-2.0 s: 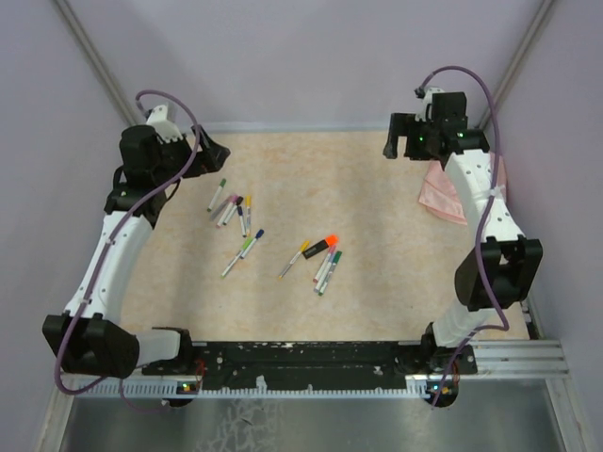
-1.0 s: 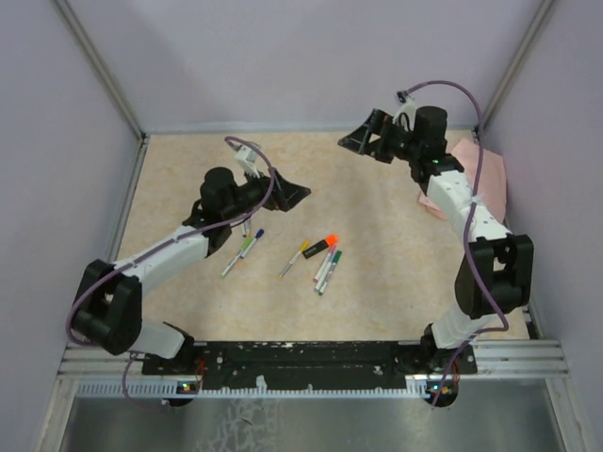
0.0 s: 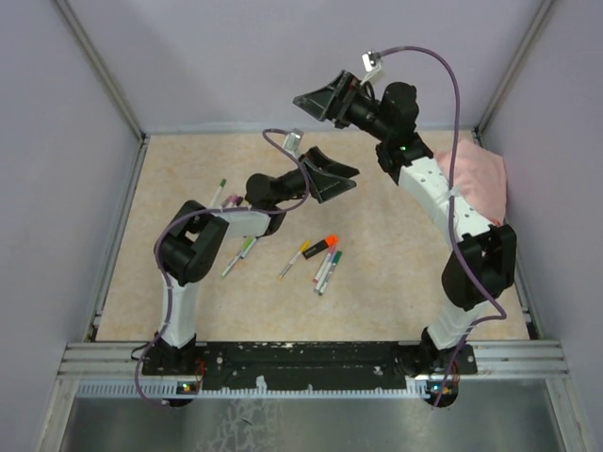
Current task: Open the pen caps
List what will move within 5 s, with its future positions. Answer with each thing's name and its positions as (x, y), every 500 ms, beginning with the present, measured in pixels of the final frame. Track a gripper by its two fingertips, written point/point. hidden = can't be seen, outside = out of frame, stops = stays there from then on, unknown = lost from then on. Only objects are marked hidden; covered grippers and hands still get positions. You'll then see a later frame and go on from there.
black highlighter body: (316, 249) (316, 249) (316, 249) (316, 249) (316, 249) (316, 249) (316, 249) (316, 249) (316, 249) (314, 237) (310, 215)
orange highlighter cap: (332, 240) (332, 240) (332, 240) (332, 240) (332, 240) (332, 240) (332, 240) (332, 240) (331, 239) (327, 226) (320, 201)
robot's left gripper: (359, 171)/(356, 182) (364, 152)/(360, 165) (358, 167)/(353, 181) (301, 172)/(315, 185) (275, 190)/(300, 195) (310, 240)/(320, 246) (318, 246)/(326, 254) (316, 243)/(324, 251) (313, 244)/(321, 251) (314, 242)/(320, 247) (312, 218)/(318, 221)
robot's right gripper: (295, 100)/(311, 105) (329, 95)/(338, 106) (342, 117)/(347, 126) (366, 134)/(389, 141) (370, 188)/(393, 196) (362, 217)/(385, 226) (362, 220)/(384, 230) (363, 220)/(384, 231) (363, 220)/(385, 230) (364, 219)/(385, 230) (361, 213)/(377, 220)

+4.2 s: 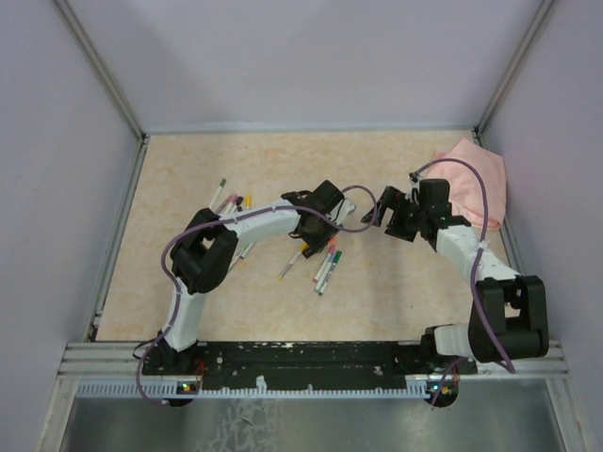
black highlighter body: (316, 249) (312, 227) (308, 209) (300, 206) (304, 201) (304, 201) (303, 201) (300, 200) (300, 194) (301, 186) (301, 187)
orange highlighter cap: (331, 239) (324, 214) (317, 193) (306, 188) (311, 182) (310, 183) (309, 183) (307, 182) (308, 174) (309, 165) (309, 166)
robot's left gripper: (314, 243)/(320, 250) (313, 236)/(319, 241) (306, 204)/(311, 206) (301, 205)/(303, 205) (303, 197)/(308, 199) (303, 197)/(308, 199) (303, 199)/(308, 201) (299, 196)/(310, 200) (265, 164)/(282, 174) (292, 191)/(292, 194) (302, 195)/(301, 196)
robot's right gripper: (363, 220)/(385, 230) (364, 218)/(384, 228) (355, 199)/(369, 202) (339, 166)/(350, 167) (307, 169)/(321, 176) (304, 181)/(312, 185) (305, 186)/(309, 189) (304, 184)/(306, 185) (311, 176)/(312, 176) (308, 168)/(308, 167) (308, 170)/(308, 170)

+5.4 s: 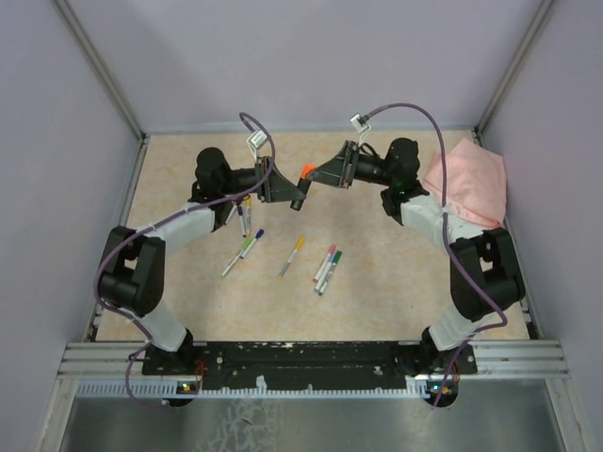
black highlighter body: (301, 193) (301, 194) (302, 194) (302, 195) (302, 195) (302, 193) (302, 187) (299, 202) (297, 216) (295, 199) (293, 196)
orange highlighter cap: (308, 171) (308, 172) (309, 173) (309, 174) (309, 174) (309, 172) (310, 157) (330, 117) (349, 84) (347, 133) (332, 163)
robot's left gripper: (306, 196)/(306, 196) (306, 196)/(306, 196) (306, 196)/(306, 196) (307, 196)/(307, 196) (307, 196)/(307, 196) (307, 196)/(307, 196) (307, 189)/(307, 189) (303, 181)/(303, 181) (299, 219)/(299, 219) (303, 189)/(303, 189) (296, 200)/(297, 199)
robot's right gripper: (305, 176)/(306, 175) (302, 172)/(303, 170) (302, 171)/(302, 171) (302, 172)/(302, 172) (301, 172)/(302, 172) (302, 171)/(302, 171) (302, 160)/(302, 160) (297, 152)/(298, 152) (341, 75)/(342, 76) (345, 135)/(347, 136) (327, 160)/(330, 161)

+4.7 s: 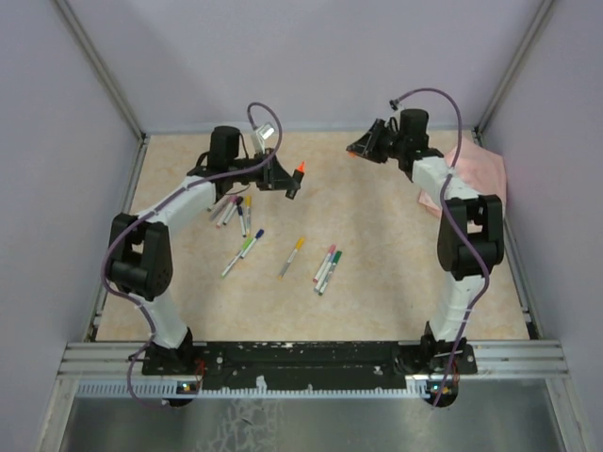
black highlighter body: (295, 183) (292, 208) (289, 210) (286, 214) (286, 216) (286, 215) (285, 215) (285, 215) (285, 215) hidden hidden
orange highlighter cap: (352, 152) (315, 172) (311, 176) (305, 182) stops
robot's left gripper: (299, 186)/(299, 186) (295, 210)/(295, 210) (291, 213)/(292, 212) (286, 216)/(290, 215) (281, 215)/(289, 214) (270, 209)/(279, 209) (259, 200)/(275, 202) (252, 199)/(274, 203) (277, 244)/(294, 251) (281, 260)/(293, 265) (289, 257)/(297, 260)
robot's right gripper: (347, 151)/(349, 152) (311, 171)/(314, 172) (307, 176)/(309, 177) (301, 183)/(303, 184) (302, 183)/(306, 184) (301, 179)/(307, 181) (299, 180)/(305, 182) (309, 184)/(319, 181) (327, 206)/(338, 205) (335, 226)/(347, 225) (336, 228)/(348, 227)

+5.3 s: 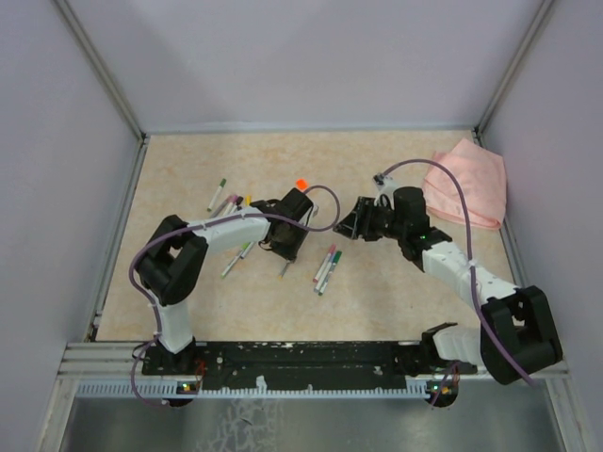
white pen with yellow end: (290, 260) (288, 249) (293, 223) (301, 207) (300, 200) (299, 198) (296, 202) (294, 204) (293, 203) (293, 206) (297, 210)
yellow pen cap: hidden (298, 230) (297, 201) (301, 180) (299, 174) (296, 173) (293, 178) (290, 181) (289, 178) (289, 179) (273, 153)
robot's left gripper: (288, 258)/(293, 260) (287, 256)/(287, 256) (293, 221)/(293, 221) (303, 201)/(303, 201) (302, 197)/(302, 197) (282, 185)/(290, 185) (283, 175)/(293, 172) (292, 179)/(297, 177) (297, 178)/(297, 178) (297, 179)/(297, 179) (271, 134)/(271, 134)
robot's right gripper: (335, 227)/(347, 227) (336, 227)/(347, 228) (329, 220)/(338, 219) (295, 216)/(305, 214) (290, 216)/(292, 215) (288, 218)/(289, 218) (286, 222)/(287, 222) (284, 224)/(285, 224) (277, 220)/(285, 217) (281, 214)/(281, 214) (281, 224)/(282, 224)

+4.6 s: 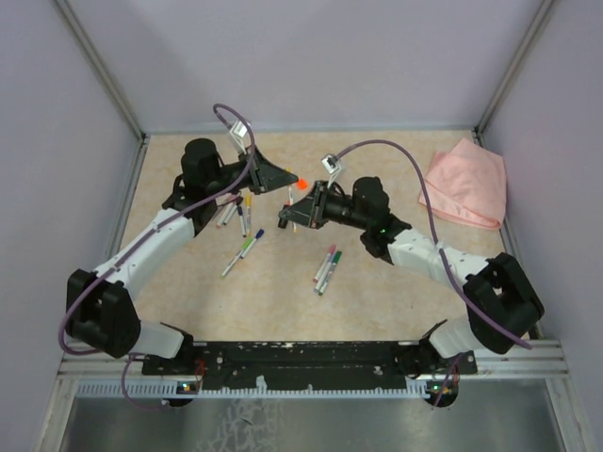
white pen with yellow end: (292, 204) (299, 213) (317, 222) (338, 225) (344, 225) (343, 227) (338, 229) (323, 206) (313, 206) stops
yellow pen cap: (288, 178) (268, 144) hidden hidden hidden (316, 195) (316, 195) (316, 195) hidden hidden hidden
robot's left gripper: (295, 176)/(295, 176) (266, 122)/(266, 122) (290, 164)/(290, 164) (311, 195)/(311, 195) (315, 195)/(317, 195) (311, 193)/(319, 193) (295, 165)/(309, 166) (253, 200)/(270, 200) (238, 207)/(257, 207) stops
robot's right gripper: (280, 213)/(281, 213) (283, 226)/(283, 225) (307, 229)/(308, 228) (331, 231)/(333, 231) (336, 232)/(337, 233) (335, 234)/(336, 234) (329, 238)/(330, 238) (315, 218)/(317, 218) (302, 218)/(304, 218) (306, 220)/(308, 221) (305, 220)/(310, 221)

